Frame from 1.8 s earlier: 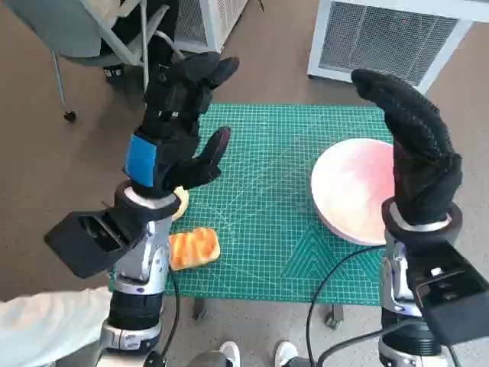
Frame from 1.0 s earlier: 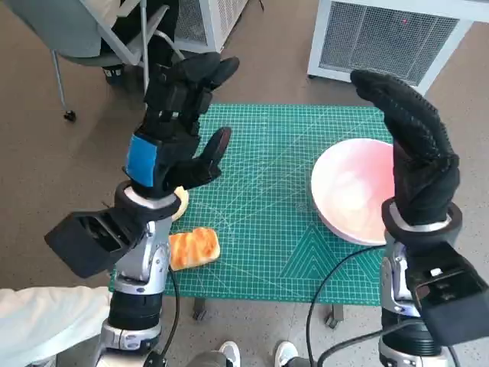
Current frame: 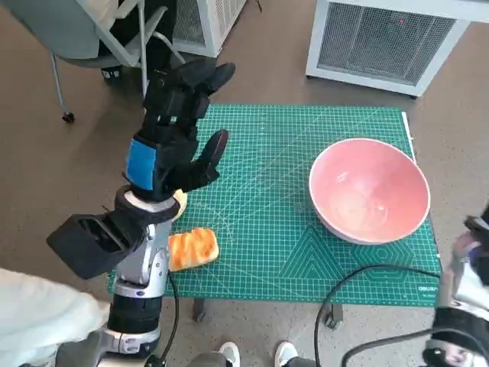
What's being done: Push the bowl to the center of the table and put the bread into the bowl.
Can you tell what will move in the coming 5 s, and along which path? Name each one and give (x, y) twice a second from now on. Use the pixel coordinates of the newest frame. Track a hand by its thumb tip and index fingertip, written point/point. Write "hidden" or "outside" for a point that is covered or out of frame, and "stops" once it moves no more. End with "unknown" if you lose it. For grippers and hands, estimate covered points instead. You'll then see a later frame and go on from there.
pink bowl: (371, 192) (371, 192) (371, 192) (360, 187) (341, 181) (312, 181) (287, 181) stops
hand on the left: (224, 132)/(231, 66) (222, 131)/(230, 65) (220, 131)/(227, 65) (214, 132)/(220, 67) (207, 135)/(212, 71) (195, 139)/(196, 77) (187, 144)/(189, 80) (171, 193)/(180, 135) (169, 234)/(192, 183) (184, 260)/(209, 212) (193, 268)/(215, 220)
hand on the right: outside outside (487, 178)/(467, 162) (463, 168)/(432, 158) (426, 154)/(396, 149) (396, 140)/(366, 136) (371, 123)/(342, 122) (397, 94)/(356, 87) (397, 114)/(350, 62) (397, 136)/(348, 73) (394, 139)/(343, 77)

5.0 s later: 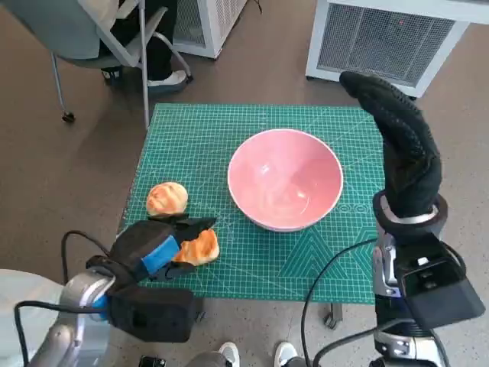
long striped bread: (186, 249) (186, 249) (190, 253) (191, 239) (193, 188) (226, 150) (277, 135) (284, 166) (291, 191) (292, 184) (289, 188)
hand on the left: (193, 268)/(215, 220) (193, 273)/(212, 226) (194, 273)/(216, 233) (194, 259)/(216, 221) (199, 211)/(217, 167) (229, 175)/(252, 129) (274, 158)/(309, 115) (272, 177)/(313, 154) (275, 183)/(321, 148) (222, 157)/(264, 106) (173, 156)/(208, 100)
hand on the right: (394, 139)/(343, 77) (392, 144)/(342, 83) (393, 144)/(343, 82) (394, 144)/(345, 82) (396, 145)/(347, 83) (399, 146)/(351, 85) (403, 148)/(357, 87) (406, 149)/(360, 88) (408, 151)/(363, 90) stops

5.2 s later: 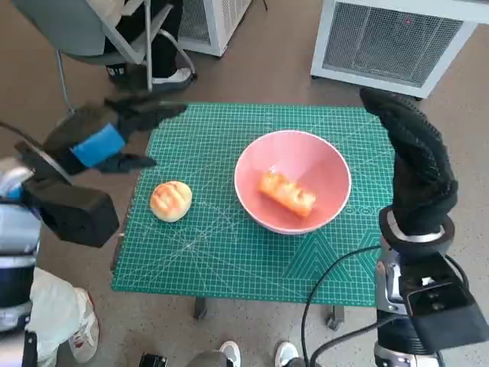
round bread bun: (167, 202) (167, 202) (167, 202) (167, 202) (168, 198) (175, 186) (199, 145) (263, 153) (274, 180) (275, 199) (278, 203)
hand on the left: (154, 162)/(186, 108) (154, 183)/(183, 133) (156, 208)/(187, 167) (162, 215)/(183, 178) (164, 215)/(184, 177) (164, 203)/(190, 167) (182, 163)/(214, 123) (246, 169)/(285, 132) (256, 191)/(299, 161) (265, 194)/(310, 155) (273, 168)/(307, 107)

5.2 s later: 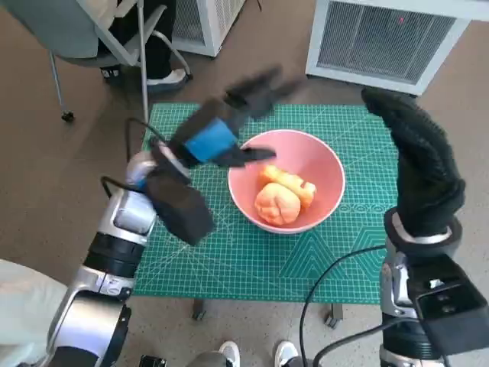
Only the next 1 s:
hand on the left: (274, 154)/(300, 83) (256, 124)/(242, 34) (241, 141)/(240, 57)
hand on the right: (410, 154)/(364, 93) (417, 141)/(374, 77) (417, 130)/(373, 59)

